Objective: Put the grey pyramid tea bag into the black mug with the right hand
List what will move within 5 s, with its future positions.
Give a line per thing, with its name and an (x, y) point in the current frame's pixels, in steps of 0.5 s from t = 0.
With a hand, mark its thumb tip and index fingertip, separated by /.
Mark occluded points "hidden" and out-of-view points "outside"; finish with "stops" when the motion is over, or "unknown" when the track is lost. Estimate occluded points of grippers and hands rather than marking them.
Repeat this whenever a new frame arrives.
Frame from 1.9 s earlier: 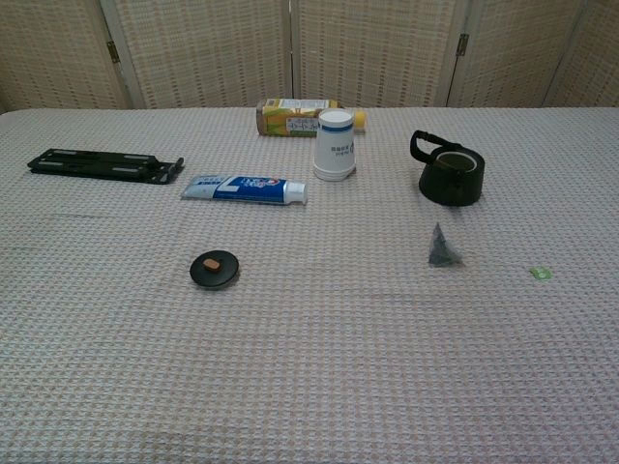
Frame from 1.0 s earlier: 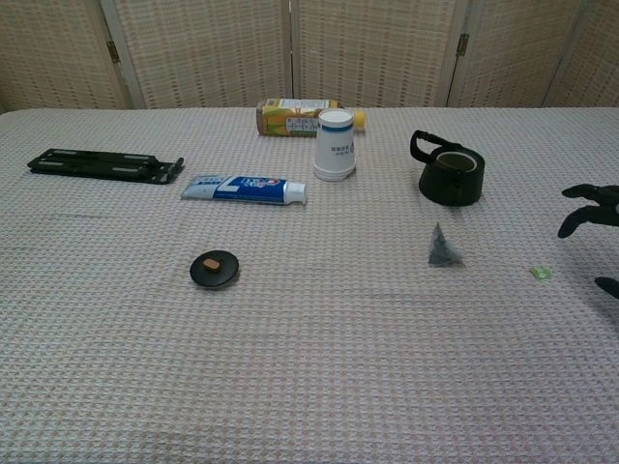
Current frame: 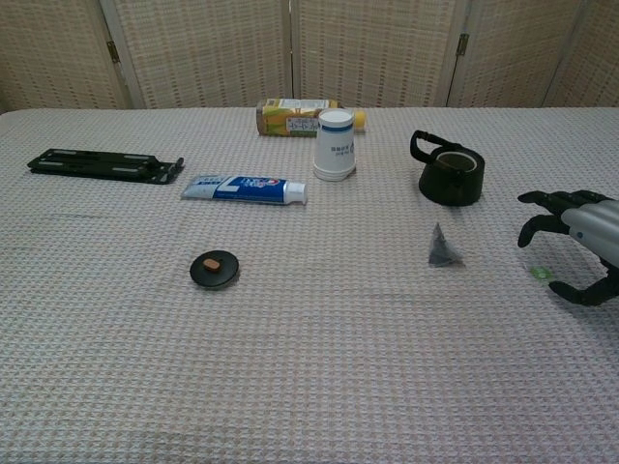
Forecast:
grey pyramid tea bag: (443, 249) (443, 249) (443, 249) (443, 249) (443, 249) (452, 244) (487, 215) (473, 175) (448, 157) (443, 157) (450, 156)
right robot hand: (549, 285)/(520, 246) (547, 285)/(538, 268) (542, 281)/(537, 271) (541, 275)/(539, 270) (544, 251)/(544, 246) (540, 182)/(541, 177) (517, 92)/(520, 86) (508, 37)/(511, 30) (491, 24)/(495, 17) (474, 29)/(477, 23) (473, 27)/(477, 21)

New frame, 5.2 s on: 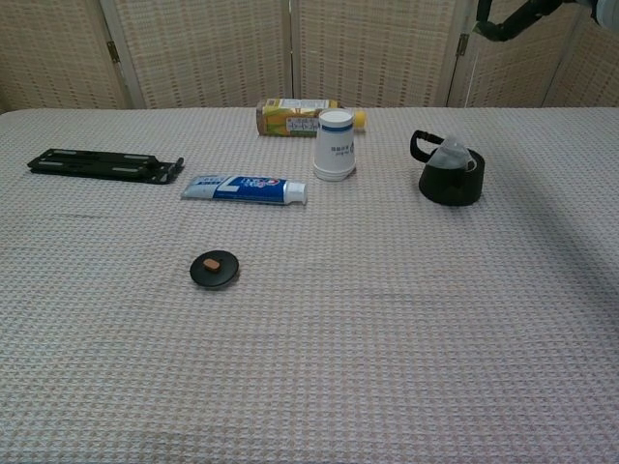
right robot hand: (477, 26)/(482, 20) (486, 41)/(488, 35) (522, 88)/(524, 83) (580, 154)/(567, 116) (598, 170)/(559, 115) (591, 144)/(523, 116) (583, 157)/(494, 140) (581, 155)/(483, 152) (575, 151)/(471, 157) (562, 160)/(462, 165) (560, 163)/(459, 166)

